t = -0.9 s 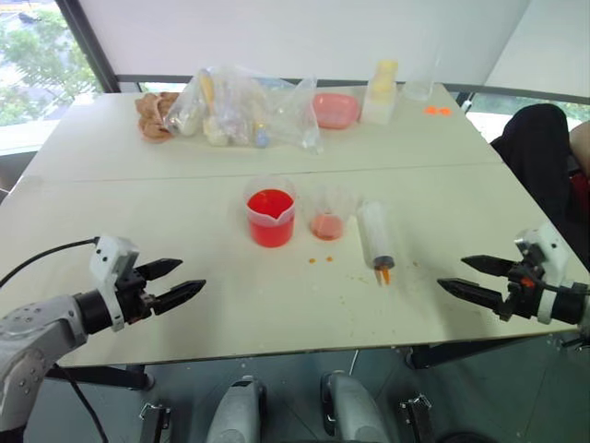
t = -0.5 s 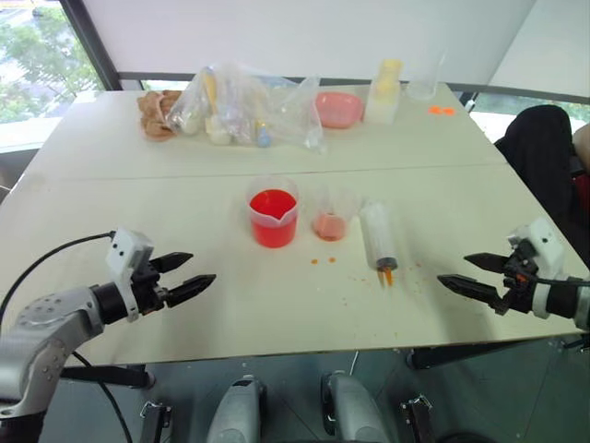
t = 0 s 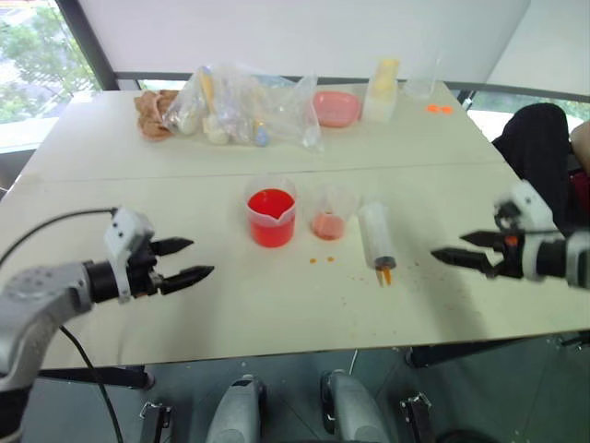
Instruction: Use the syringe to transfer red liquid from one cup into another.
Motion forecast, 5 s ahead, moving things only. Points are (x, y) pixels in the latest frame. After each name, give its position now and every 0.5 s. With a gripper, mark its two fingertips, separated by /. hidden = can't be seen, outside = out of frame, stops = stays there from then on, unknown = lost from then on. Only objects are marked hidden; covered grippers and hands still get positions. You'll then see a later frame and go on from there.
clear syringe with orange tip: (377, 233) (377, 233) (377, 233) (384, 229) (330, 152) (274, 126) (256, 144) (254, 149) (259, 153) (260, 152) (257, 148)
left gripper: (195, 242)/(215, 268) (213, 216)/(226, 252) (225, 216)/(239, 253) (222, 218)/(240, 251) (190, 190)/(210, 220) (169, 131)/(194, 162) (194, 73)/(224, 107) (226, 58)/(249, 94) (247, 76)/(255, 97) (255, 82)/(255, 93) (247, 82)/(248, 96)
right gripper: (459, 237)/(431, 252) (402, 224)/(389, 233) (370, 219)/(364, 226) (369, 214)/(364, 219) (327, 126)/(307, 146) (281, 98)/(252, 119) (265, 117)/(234, 130) (264, 123)/(233, 135) (269, 128)/(240, 138) (271, 132)/(242, 140) (268, 133)/(240, 141)

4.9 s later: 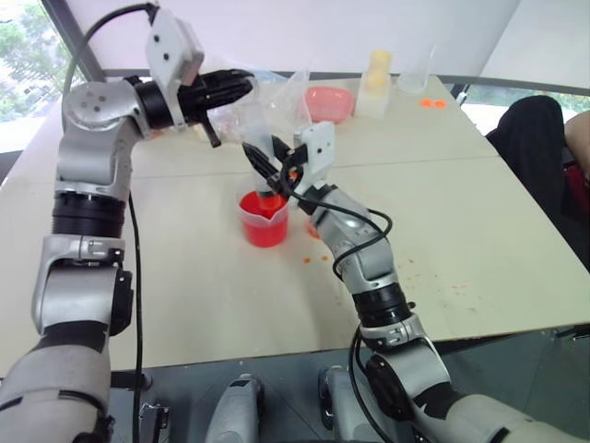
clear syringe with orange tip: (259, 150) (247, 140) (234, 131) (290, 76) (312, 111) (324, 128) (328, 135) (327, 141) (327, 146) (327, 149) (337, 113)
left gripper: (254, 74)/(253, 86) (221, 116)/(229, 135) (187, 158)/(206, 184) (187, 144)/(211, 169) (269, 64)/(293, 97) (302, 34)/(325, 71) (301, 36)/(323, 75) (325, 54)/(330, 77) (331, 75)/(330, 88) (330, 83)/(330, 95) (320, 65)/(329, 83)
right gripper: (270, 135)/(242, 142) (259, 125)/(229, 135) (248, 116)/(216, 128) (305, 54)/(268, 64) (326, 94)/(294, 104) (336, 114)/(307, 123) (341, 121)/(312, 128) (339, 128)/(311, 136) (339, 131)/(311, 139) (338, 128)/(309, 136) (352, 89)/(319, 97)

